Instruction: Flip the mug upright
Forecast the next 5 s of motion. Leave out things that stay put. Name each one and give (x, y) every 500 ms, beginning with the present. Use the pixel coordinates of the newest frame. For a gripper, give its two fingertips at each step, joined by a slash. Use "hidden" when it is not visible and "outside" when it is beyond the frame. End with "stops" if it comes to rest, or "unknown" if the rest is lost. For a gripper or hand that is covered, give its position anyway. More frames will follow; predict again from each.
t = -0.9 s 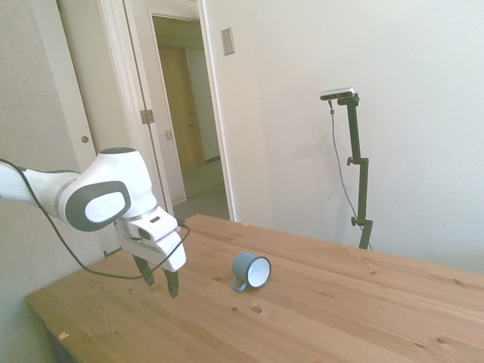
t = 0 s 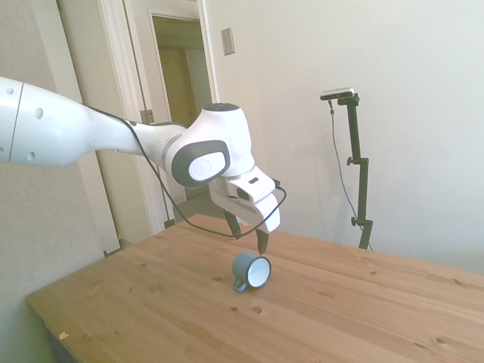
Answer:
gripper: (262, 251)/(240, 237) (272, 261)/(251, 243) (263, 265)/(244, 246) (264, 270)/(246, 250) (250, 265)/(233, 244) (247, 265)/(231, 243) (246, 265)/(230, 243) (244, 265)/(234, 250) (241, 262)/(236, 254) (242, 256)/(242, 256) (235, 258)/(235, 258)

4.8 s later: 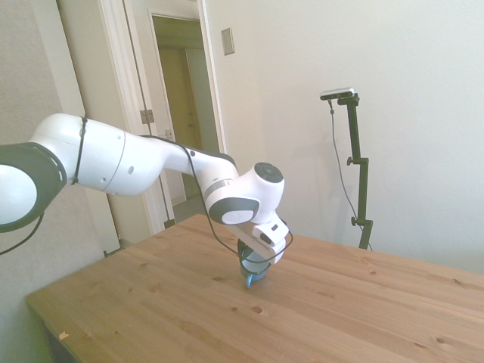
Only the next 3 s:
blue mug: (254, 268) (242, 268) (240, 275) (247, 278) stops
gripper: (242, 259)/(242, 259) (226, 257)/(226, 257) (228, 270)/(228, 270) (238, 275)/(238, 275) (238, 275)/(238, 275) (241, 276)/(237, 274) (239, 262)/(225, 255)

